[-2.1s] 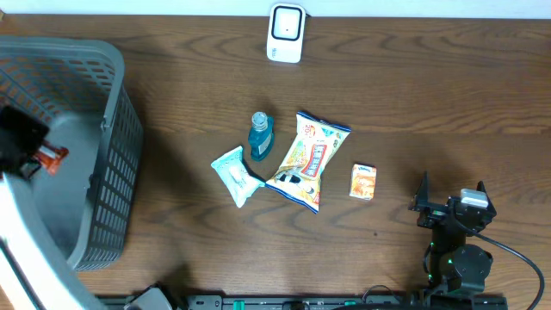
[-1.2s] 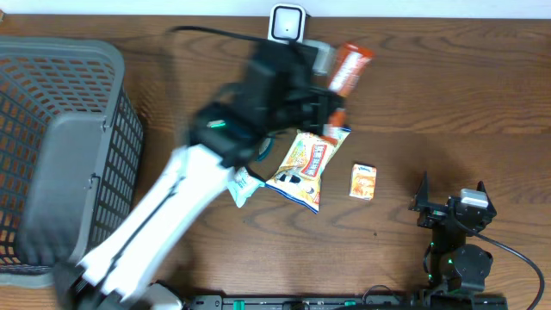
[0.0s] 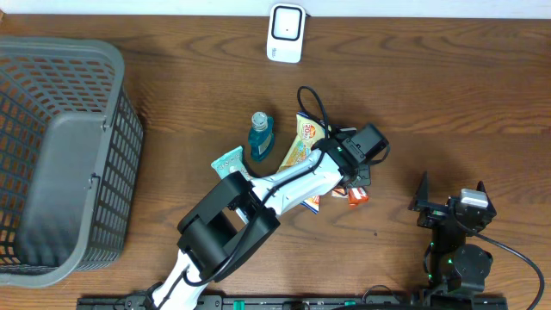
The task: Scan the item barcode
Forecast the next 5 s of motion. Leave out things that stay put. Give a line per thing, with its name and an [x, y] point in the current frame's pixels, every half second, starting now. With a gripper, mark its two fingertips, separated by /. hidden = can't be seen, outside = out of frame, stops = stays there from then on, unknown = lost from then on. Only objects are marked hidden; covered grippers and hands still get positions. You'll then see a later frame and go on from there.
red snack bar: [356, 169] [362, 150] [365, 158] [364, 168] stops
robot's left gripper: [348, 177]/[349, 177] [346, 166]/[347, 166] [365, 157]/[367, 157] [350, 161]/[381, 166] [334, 150]/[375, 160] [260, 68]/[311, 74] [89, 3]/[167, 5] [36, 66]/[126, 64] [45, 166]/[128, 171] [30, 280]/[121, 299] outside
robot's right gripper: [427, 173]/[476, 182] [427, 173]/[476, 182] [427, 173]/[476, 182] [427, 173]/[476, 182] [427, 173]/[476, 182] [427, 173]/[476, 182] [427, 173]/[476, 182] [427, 173]/[476, 182] [427, 173]/[476, 182] [405, 173]/[443, 177] [355, 212]/[371, 197]

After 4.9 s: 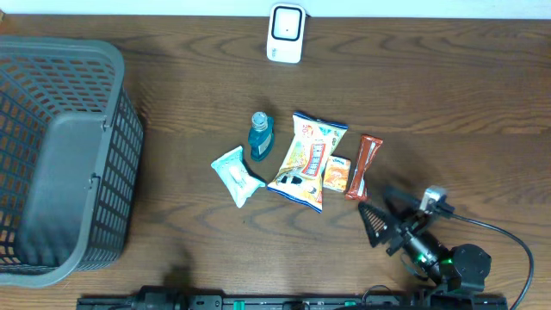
yellow chip bag with blue edges: [309, 160] [309, 160] [309, 160] [309, 160] [309, 160] [308, 160] [308, 159] [334, 152] [351, 177] [356, 176] [362, 176]
robot's left gripper: [16, 308]/outside outside [48, 203]/[124, 207] [100, 184]/[157, 184] [134, 172]/[184, 175] [144, 173]/[191, 174] [149, 176]/[195, 178] [154, 184]/[198, 185] [160, 201]/[202, 200] [163, 215]/[204, 212] [165, 227]/[205, 224]
robot's right gripper: [360, 205]/[378, 191] [349, 226]/[361, 207] [352, 218]/[366, 203] [363, 169]/[395, 175] [303, 161]/[331, 160] [299, 154]/[325, 156] [308, 162]/[309, 162] [334, 152]/[334, 152] [350, 183]/[350, 183] [360, 179]/[360, 179] [370, 178]/[370, 178]

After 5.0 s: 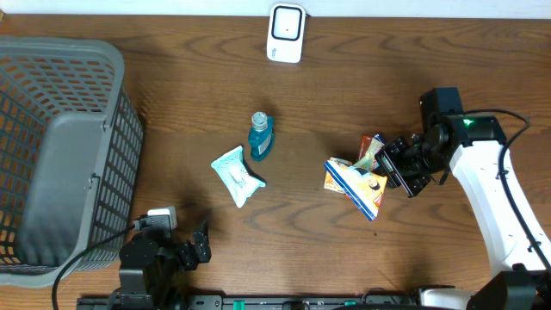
red snack bar: [363, 167] [363, 167] [363, 167] [363, 168] [362, 170] [362, 170] [362, 170] [362, 162] [362, 149] [358, 141] [358, 141]
yellow chip bag with blue edges: [362, 176] [362, 179] [360, 180] [354, 173] [343, 168] [344, 168] [344, 169] [347, 177] [349, 186] [337, 185] [337, 187]
small orange packet: [337, 176] [337, 176] [337, 176] [337, 176] [337, 176] [337, 176] [337, 176] [335, 167] [330, 154] [326, 146] hidden
robot's right gripper: [370, 178]/[370, 178] [371, 179]/[371, 179] [368, 181]/[368, 181] [349, 163]/[351, 165] [346, 157]/[350, 159] [373, 186]/[375, 187] [360, 138]/[361, 139] [353, 208]/[353, 208] [342, 181]/[342, 181] [331, 195]/[331, 195] [328, 144]/[328, 144]

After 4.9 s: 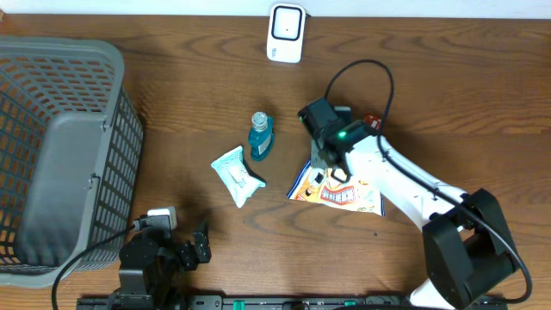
yellow chip bag with blue edges: [337, 186] [335, 189] [343, 211] [346, 212] [349, 214] [346, 212] [333, 205] [312, 194] [304, 188] [304, 180] [305, 178]
small orange packet: hidden hidden hidden hidden [326, 146] [326, 146] [324, 143] [310, 128] [304, 121] stops
robot's right gripper: [332, 151]/[332, 151] [299, 170]/[299, 170] [318, 216]/[318, 216] [324, 186]/[342, 181] [324, 214]/[365, 211] [335, 220]/[337, 220] [306, 201]/[306, 201] [293, 200]/[293, 199] [306, 216]/[306, 216] [304, 202]/[304, 202] [305, 205]/[305, 205]

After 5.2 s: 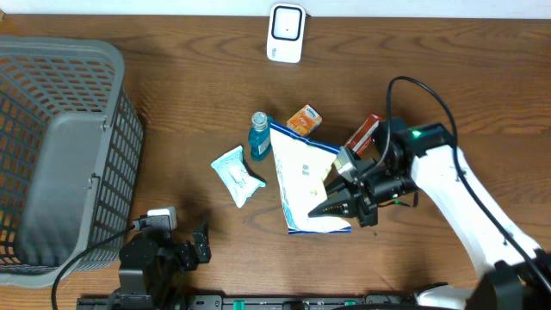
yellow chip bag with blue edges: [307, 180] [312, 168] [313, 99] [315, 30] [322, 9] [331, 16] [333, 12] [339, 23] hidden hidden hidden
robot's right gripper: [308, 211]/[308, 210] [312, 202]/[312, 202] [336, 107]/[336, 107] [334, 58]/[334, 58] [317, 45]/[317, 45] [323, 25]/[323, 25] [327, 25]/[327, 25] [365, 25]/[365, 25] [515, 65]/[516, 65] outside [515, 75]/outside

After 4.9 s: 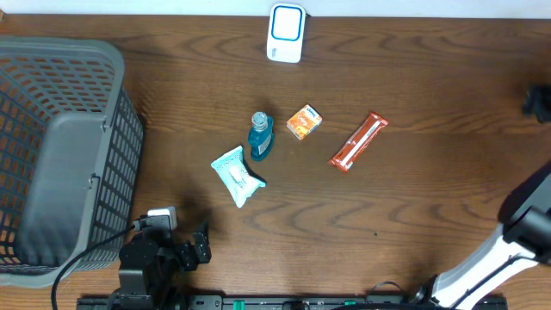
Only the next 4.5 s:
red snack bar: [358, 141] [358, 141] [358, 141] [355, 140] [352, 138] [316, 119] [301, 127] [299, 148] [293, 158] [293, 158]
robot's right gripper: [537, 98]/outside [392, 58]/[425, 73] [321, 132]/[348, 143] [339, 149]/[355, 154] [353, 158]/[353, 158] [313, 126]/[313, 126] [290, 140]/[290, 140] [319, 159]/[323, 161] [331, 161]/[345, 167] [295, 167]/[308, 165]

